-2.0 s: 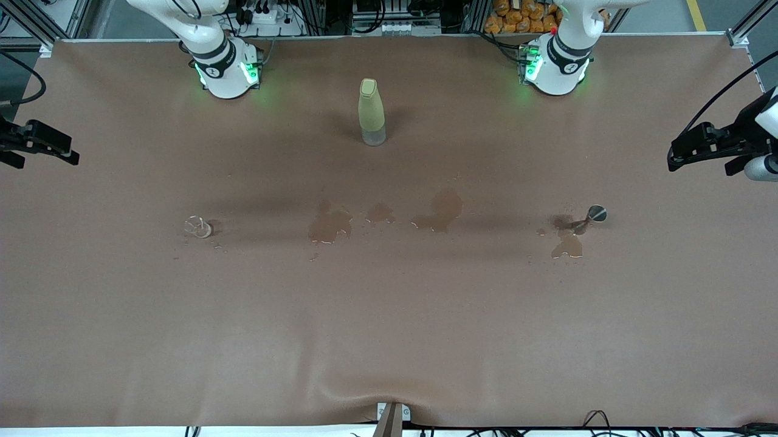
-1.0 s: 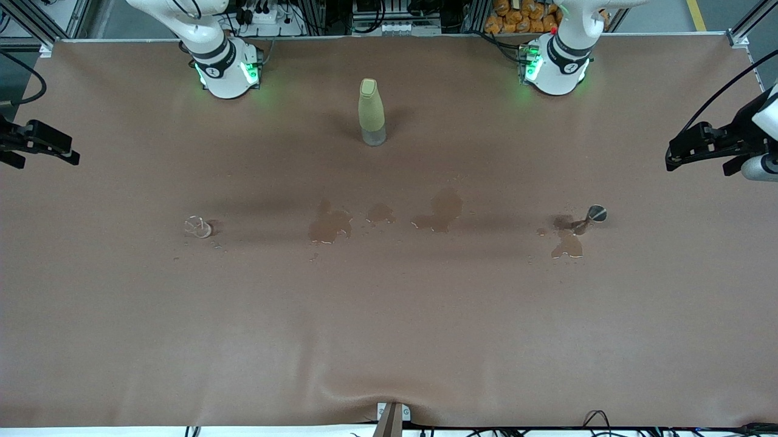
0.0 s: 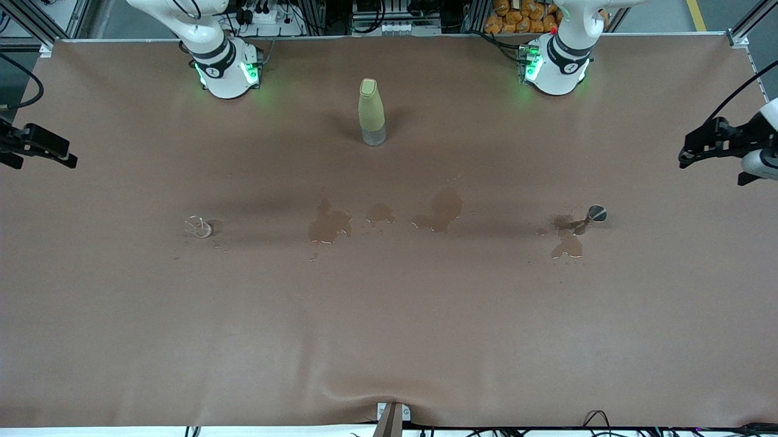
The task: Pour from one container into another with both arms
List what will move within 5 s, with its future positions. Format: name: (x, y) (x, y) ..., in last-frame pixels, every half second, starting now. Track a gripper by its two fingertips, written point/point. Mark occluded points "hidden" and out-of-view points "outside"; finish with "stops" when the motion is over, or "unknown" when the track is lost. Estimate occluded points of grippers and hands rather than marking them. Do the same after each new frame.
robot's left gripper: (683, 165)/(736, 181) (706, 173)/(753, 198) (730, 177)/(766, 206) (728, 190)/(752, 219) (705, 206)/(719, 236) (666, 211)/(668, 243) (650, 211)/(651, 246) (625, 211)/(625, 244) (620, 217)/(621, 251) (612, 218)/(613, 252) (608, 214)/(609, 247)
robot's right gripper: (24, 164)/(74, 163) (23, 164)/(73, 164) (24, 164)/(74, 164) (17, 163)/(67, 164) outside/(42, 156) outside/(14, 137) outside/(5, 143) (8, 195)/(28, 156) (66, 204)/(79, 168) (112, 214)/(122, 182) (143, 219)/(151, 189)

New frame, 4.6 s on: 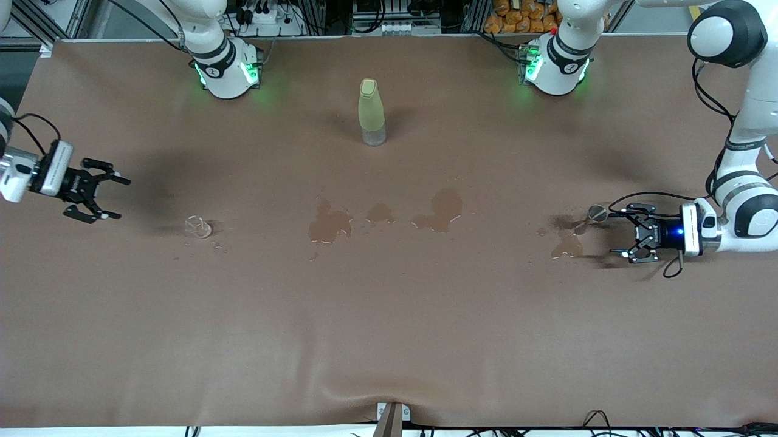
robot's left gripper: (610, 217)/(611, 250) (609, 214)/(610, 247) (605, 210)/(605, 242) (599, 209)/(599, 241) (596, 209)/(596, 240) (593, 213)/(593, 237) (590, 214)/(589, 236) (587, 215)/(587, 234) stops
robot's right gripper: (120, 216)/(129, 184) (147, 219)/(155, 190) (167, 220)/(175, 191) (176, 224)/(185, 196) (181, 230)/(190, 202) (184, 238)/(196, 210) (189, 244)/(201, 216) (198, 248)/(210, 220) (201, 250)/(214, 222) (212, 246)/(219, 227) (216, 241)/(218, 237)

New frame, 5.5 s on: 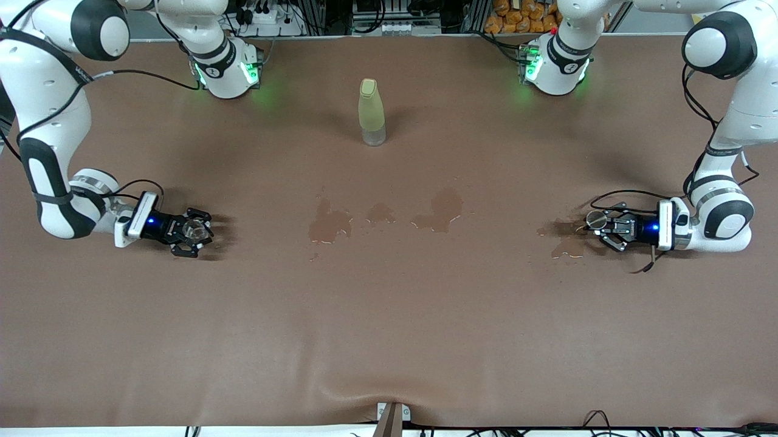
small clear glass cup: (197, 229) (190, 220) (185, 203) (182, 182) (196, 172) (231, 174) (267, 174) (301, 174) (324, 169) (343, 165) (349, 166)
metal jigger: (588, 225) (583, 228) (562, 238) (527, 248) (499, 257) (461, 256) (415, 243) (373, 231) (357, 225) (345, 222) (349, 225)
robot's left gripper: (585, 221)/(584, 228) (583, 223)/(582, 230) (553, 235)/(552, 242) (522, 242)/(521, 250) (499, 256)/(498, 264) (462, 255)/(461, 263) (414, 241)/(413, 249) (373, 226)/(372, 234) (345, 217)/(344, 225) (344, 219)/(343, 227) (347, 224)/(347, 232)
robot's right gripper: (216, 242)/(218, 237) (212, 230)/(214, 225) (215, 208)/(216, 203) (209, 183)/(209, 177) (226, 171)/(226, 165) (260, 178)/(260, 171) (302, 181)/(302, 175) (331, 179)/(331, 173) (358, 176)/(359, 170) (373, 173)/(373, 167) (379, 175)/(380, 169)

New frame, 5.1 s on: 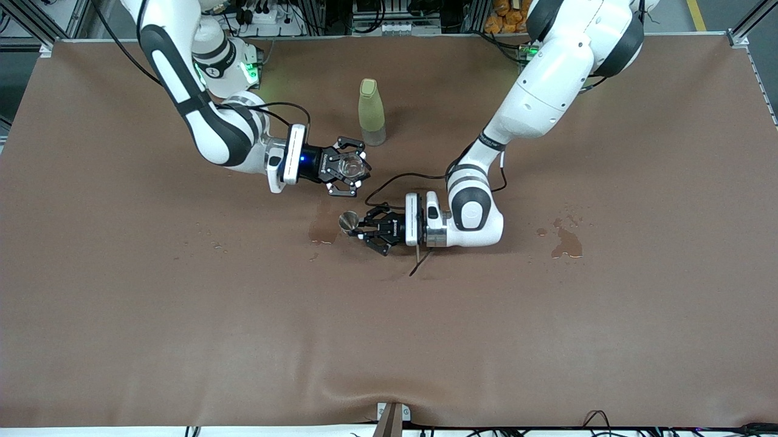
small clear glass cup: (350, 166) (350, 173) (351, 175) (352, 177) (357, 175) stops
metal jigger: (350, 226) (356, 224) (357, 223) (358, 223) (360, 224) (362, 225) (362, 222) (362, 216) stops
robot's left gripper: (348, 225)/(348, 233) (355, 222)/(354, 230) (355, 220)/(355, 227) (357, 222)/(357, 229) (357, 222)/(357, 229) (359, 224)/(359, 232) (359, 223)/(359, 230) (359, 215)/(358, 222) stops

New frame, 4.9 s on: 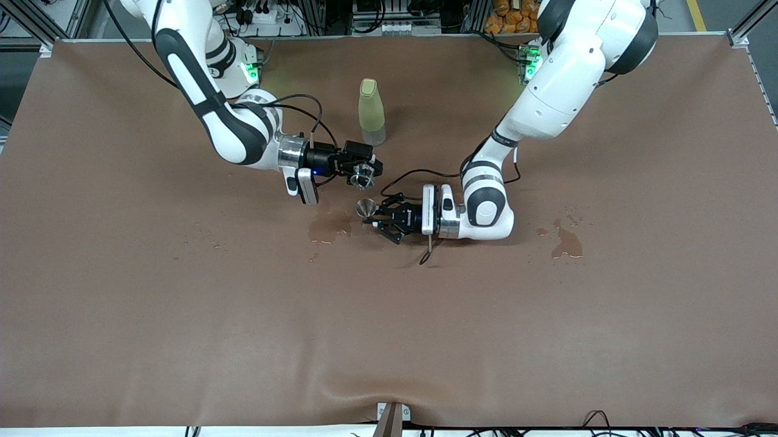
small clear glass cup: (362, 176) (363, 176) (364, 176) (364, 176) (354, 178) (343, 180) (329, 183) (261, 186) (190, 181) (162, 184) (177, 196)
metal jigger: (367, 214) (367, 214) (367, 214) (367, 214) (372, 218) (377, 223) (385, 229) (447, 250) (524, 254) (572, 239) (573, 235)
robot's left gripper: (363, 213)/(363, 220) (363, 212)/(363, 220) (363, 212)/(362, 220) (363, 212)/(362, 219) (363, 212)/(363, 220) (363, 212)/(363, 220) (381, 226)/(380, 234) (441, 253)/(441, 260) (522, 252)/(523, 260) (568, 236)/(569, 243) (574, 227)/(574, 235)
robot's right gripper: (391, 172)/(391, 169) (394, 169)/(394, 166) (394, 168)/(394, 166) (394, 170)/(394, 168) (393, 173)/(392, 171) (392, 174)/(392, 172) (362, 184)/(363, 178) (287, 192)/(287, 185) (219, 185)/(220, 180) (184, 188)/(184, 183) (197, 198)/(197, 193)

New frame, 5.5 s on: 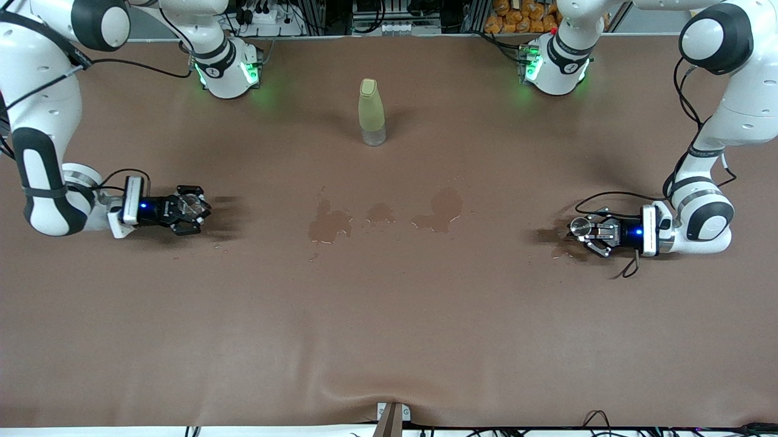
small clear glass cup: (191, 206) (199, 213) (206, 220) (213, 227) stops
robot's left gripper: (569, 227)/(568, 234) (565, 229)/(565, 236) (564, 230)/(564, 237) (567, 232)/(567, 239) (569, 233)/(569, 240) (568, 233)/(569, 240) (567, 233)/(567, 240) (568, 231)/(568, 241) (573, 226)/(573, 247) (579, 221)/(580, 252) (588, 222)/(591, 254)
robot's right gripper: (215, 212)/(216, 207) (227, 222)/(228, 217) (234, 229)/(234, 224) (234, 235)/(235, 226) (219, 251)/(223, 222) (191, 246)/(194, 216) (141, 235)/(146, 202) (98, 217)/(110, 185) (63, 189)/(86, 163) (54, 164)/(87, 144) (62, 151)/(104, 138)

